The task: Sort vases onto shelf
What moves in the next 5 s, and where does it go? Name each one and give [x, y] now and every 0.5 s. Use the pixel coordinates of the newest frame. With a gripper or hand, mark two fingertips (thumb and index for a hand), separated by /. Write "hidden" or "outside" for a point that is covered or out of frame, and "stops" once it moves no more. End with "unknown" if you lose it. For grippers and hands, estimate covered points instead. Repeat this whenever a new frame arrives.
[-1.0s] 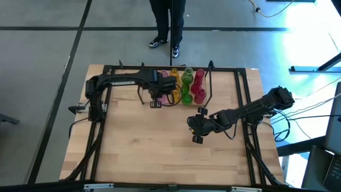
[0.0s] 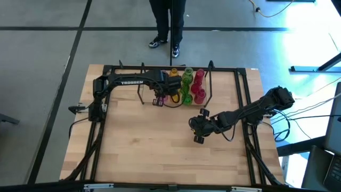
robot's left gripper: [163, 92]/[163, 93] [164, 92]/[164, 93] [164, 91]/[164, 94] [162, 92]/[161, 95] [155, 89]/[155, 92] [142, 99]/[143, 101] [135, 104]/[135, 104] [132, 110]/[132, 110] [133, 110]/[133, 110] [134, 108]/[134, 108] [135, 106]/[135, 106]
robot's right gripper: [191, 129]/[193, 123] [191, 129]/[193, 123] [191, 129]/[193, 123] [191, 130]/[193, 124] [190, 130]/[191, 124] [192, 123]/[193, 122] [202, 120]/[202, 120] [212, 121]/[212, 120] stops

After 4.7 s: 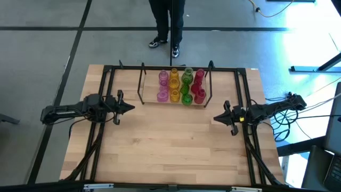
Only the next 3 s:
human hand: outside outside outside outside [172, 6]/[174, 9] [137, 28]/[139, 32] [112, 44]/[116, 47]

